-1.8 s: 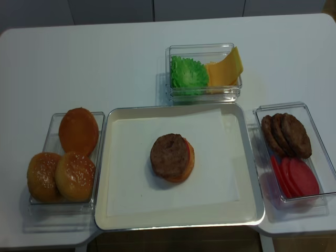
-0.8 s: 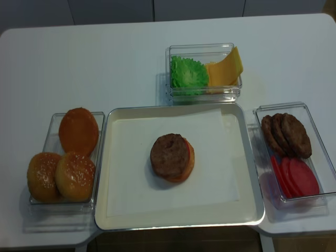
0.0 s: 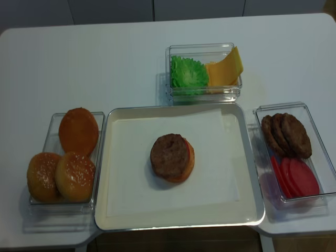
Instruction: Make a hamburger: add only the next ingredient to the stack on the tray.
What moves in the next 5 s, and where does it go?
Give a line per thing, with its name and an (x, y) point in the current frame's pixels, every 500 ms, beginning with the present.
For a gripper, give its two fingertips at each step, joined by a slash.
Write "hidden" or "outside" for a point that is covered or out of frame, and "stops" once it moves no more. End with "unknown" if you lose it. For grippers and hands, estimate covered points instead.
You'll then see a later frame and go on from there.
yellow cheese slice: (225, 69) (225, 69) (225, 69) (225, 69) (225, 69) (225, 69) (225, 69) (226, 69) (233, 62) (240, 55) (233, 78)
black robot gripper: outside outside (304, 102)/(305, 88) (265, 73)/(266, 54) (242, 65)/(242, 44) (234, 69)/(234, 51) (236, 66)/(235, 53) (238, 63)/(236, 55) (243, 51)/(241, 43) (248, 42)/(246, 34) (240, 67)/(240, 59)

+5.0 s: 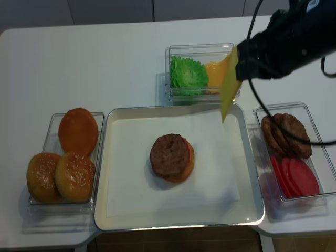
yellow cheese slice: (230, 83) (191, 124) (151, 149) (157, 153) (162, 154) (167, 155) (169, 156) stops
black robot gripper: (238, 73)/(237, 65) (193, 115)/(192, 107) (150, 141)/(149, 134) (157, 146)/(155, 141) (167, 149)/(165, 144) (176, 152)/(172, 144) (181, 155)/(175, 139) (186, 159)/(177, 135) (217, 139)/(207, 114) (279, 117)/(268, 95) outside

